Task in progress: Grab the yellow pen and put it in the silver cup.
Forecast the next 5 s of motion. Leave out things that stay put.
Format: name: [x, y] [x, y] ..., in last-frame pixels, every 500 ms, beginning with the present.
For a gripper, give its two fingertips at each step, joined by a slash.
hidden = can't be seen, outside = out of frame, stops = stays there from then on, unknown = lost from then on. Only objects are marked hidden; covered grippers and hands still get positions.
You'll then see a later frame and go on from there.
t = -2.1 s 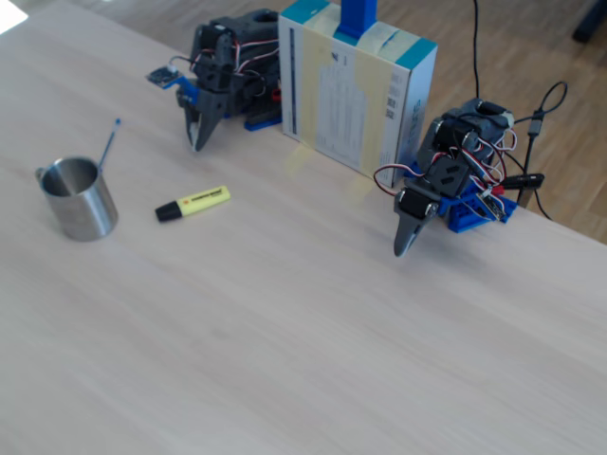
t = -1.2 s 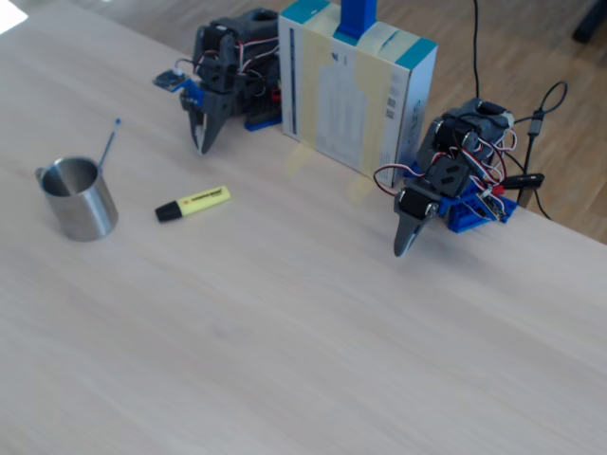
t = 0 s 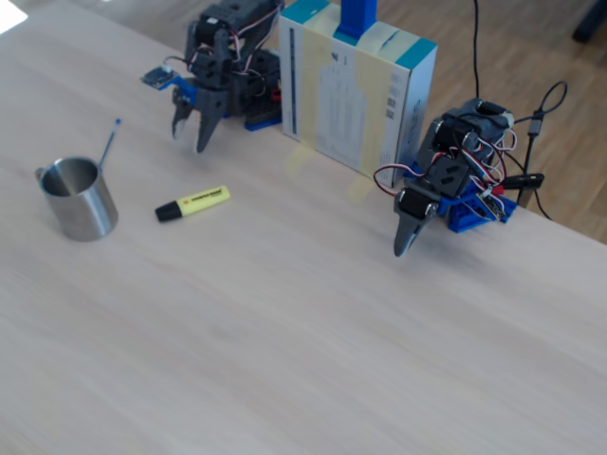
gripper: [195, 156]/[172, 152] [187, 157]/[163, 152] [200, 166]/[175, 164] [212, 177]/[187, 178] [209, 186]/[184, 187] [195, 201]/[169, 200] [186, 209]/[161, 207] [191, 210]/[166, 210] [194, 213]/[170, 212] [196, 216]/[172, 216] [195, 219]/[170, 218]

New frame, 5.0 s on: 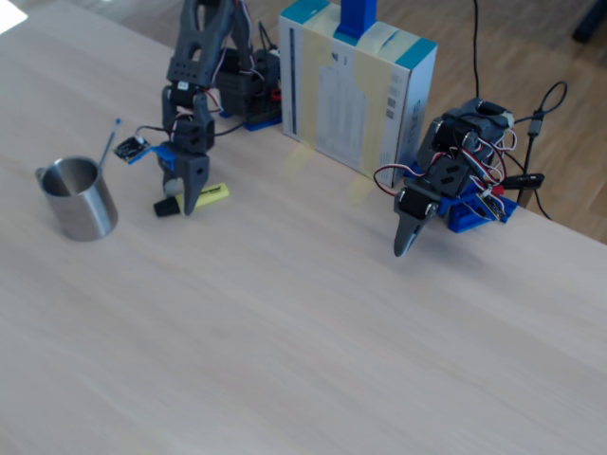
yellow highlighter pen with black cap: [192, 200] [193, 201] [194, 202] [196, 205] [199, 205] [201, 196] [195, 184] [181, 171] [151, 150] [121, 120] [95, 95]
gripper: [195, 219]/[170, 218] [192, 220]/[178, 219] [192, 219]/[183, 219] [191, 219]/[186, 219] [190, 217]/[185, 217] [186, 206]/[180, 205] [182, 187]/[176, 186] [170, 168]/[164, 167] [141, 136]/[135, 133] [115, 97]/[110, 91] [88, 68]/[84, 62]

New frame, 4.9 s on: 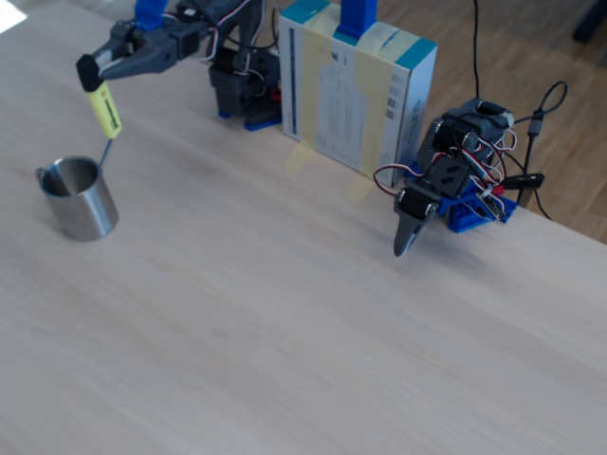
yellow highlighter pen with black cap: [100, 97] [77, 86] [59, 74] [53, 96] [54, 123] [58, 148] [58, 160] [60, 167] [70, 177] [75, 181] [76, 182]
gripper: [97, 71]/[92, 65] [72, 62]/[68, 55] [57, 53]/[53, 46] [46, 75]/[43, 69] [48, 105]/[44, 99] [50, 132]/[46, 126] [48, 145]/[44, 140] [49, 153]/[45, 147] [57, 161]/[52, 155] [66, 167]/[61, 162] [72, 174]/[67, 169]

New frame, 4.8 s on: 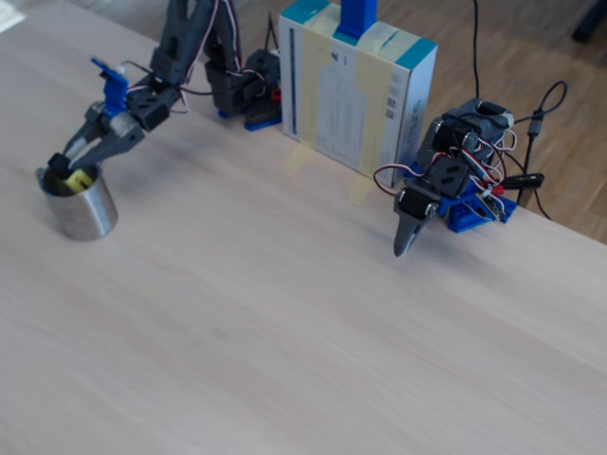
yellow highlighter pen with black cap: [75, 181] [78, 185] [80, 187] [77, 191] [73, 198] stops
gripper: [67, 169]/[62, 164] [75, 178]/[70, 173] [75, 178]/[70, 173] [74, 178]/[61, 166] [75, 180]/[46, 153] [79, 178]/[46, 151] [79, 152]/[45, 123] [98, 130]/[64, 103] [122, 132]/[92, 106] [142, 142]/[111, 121] [172, 153]/[140, 139]

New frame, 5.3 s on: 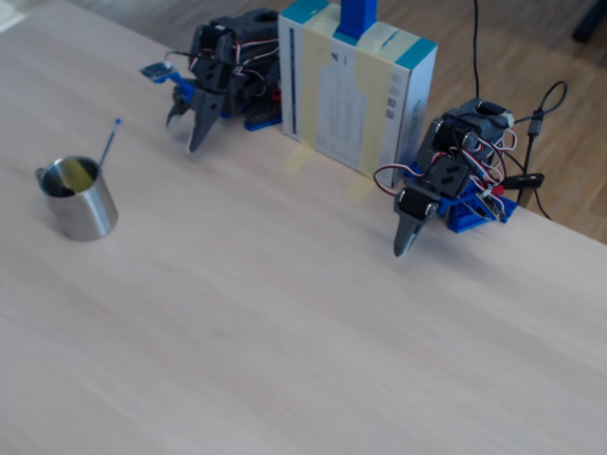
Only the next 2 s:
gripper: [187, 154]/[157, 145] [192, 153]/[166, 146] [193, 151]/[192, 151] stops

